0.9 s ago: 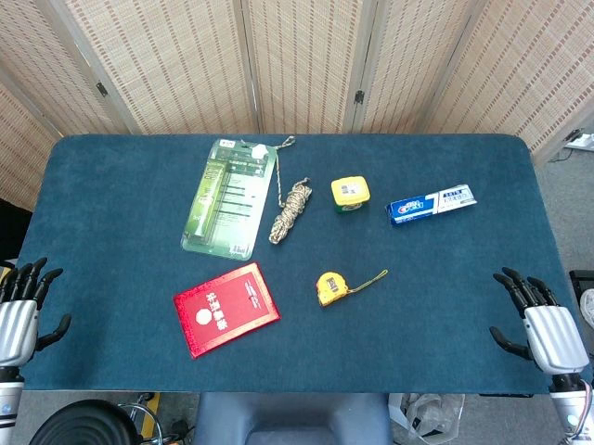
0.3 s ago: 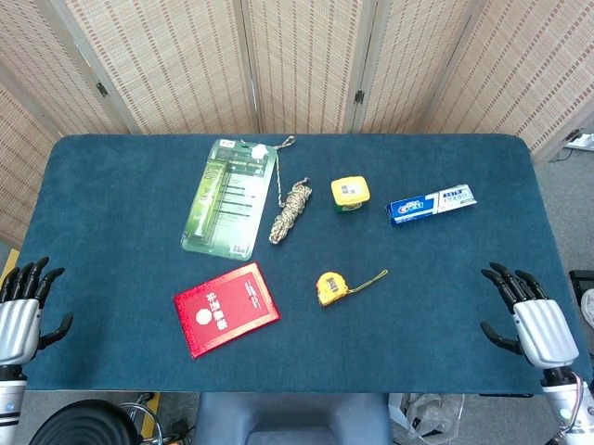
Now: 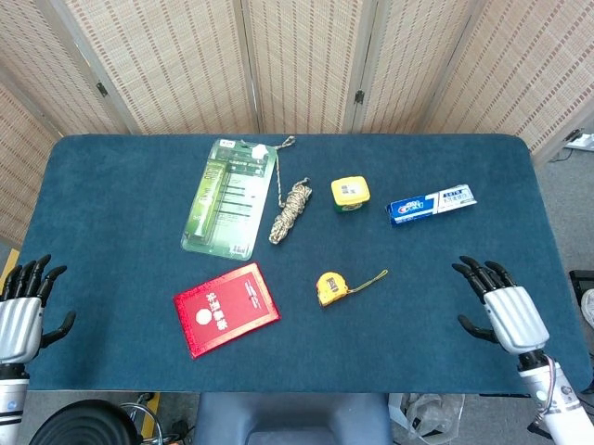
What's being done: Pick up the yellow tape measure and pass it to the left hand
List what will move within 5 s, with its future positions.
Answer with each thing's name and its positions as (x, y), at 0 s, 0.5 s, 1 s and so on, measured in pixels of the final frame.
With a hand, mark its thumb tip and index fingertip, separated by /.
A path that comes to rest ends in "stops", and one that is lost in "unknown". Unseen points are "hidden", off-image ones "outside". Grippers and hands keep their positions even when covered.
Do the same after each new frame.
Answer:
yellow tape measure: (331, 288) (331, 288) (331, 288) (329, 288) (322, 275) (306, 247) (288, 237) (274, 240) (263, 242) stops
left robot hand: (73, 313)/(66, 268) (71, 313)/(63, 267) (70, 313)/(61, 268) (68, 314)/(59, 269) (77, 307)/(71, 261) (143, 276)/(140, 226) (209, 265)/(199, 209) (236, 265)/(224, 212) (254, 264)/(241, 213) (255, 264)/(242, 213) (249, 263)/(235, 213)
right robot hand: (459, 317)/(453, 265) (383, 308)/(360, 267) (350, 297)/(323, 264) (341, 298)/(319, 267) (329, 287)/(313, 255) (313, 261)/(301, 228) (293, 254)/(280, 216) (280, 256)/(268, 218) (269, 258)/(258, 220) (265, 260)/(254, 222) (265, 262)/(255, 224)

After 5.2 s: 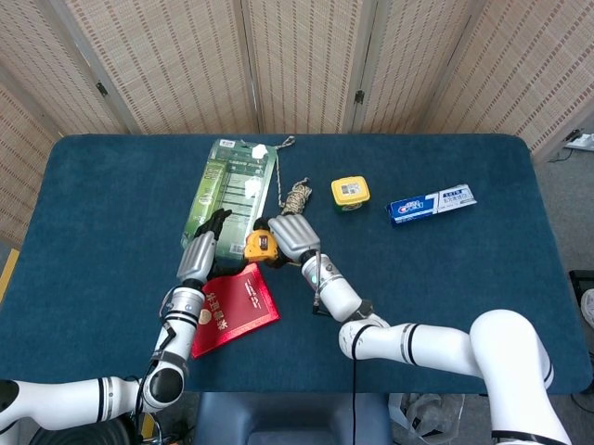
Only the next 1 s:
left robot hand: (246, 261)/(231, 212) (237, 253)/(231, 224) (234, 248)/(234, 240)

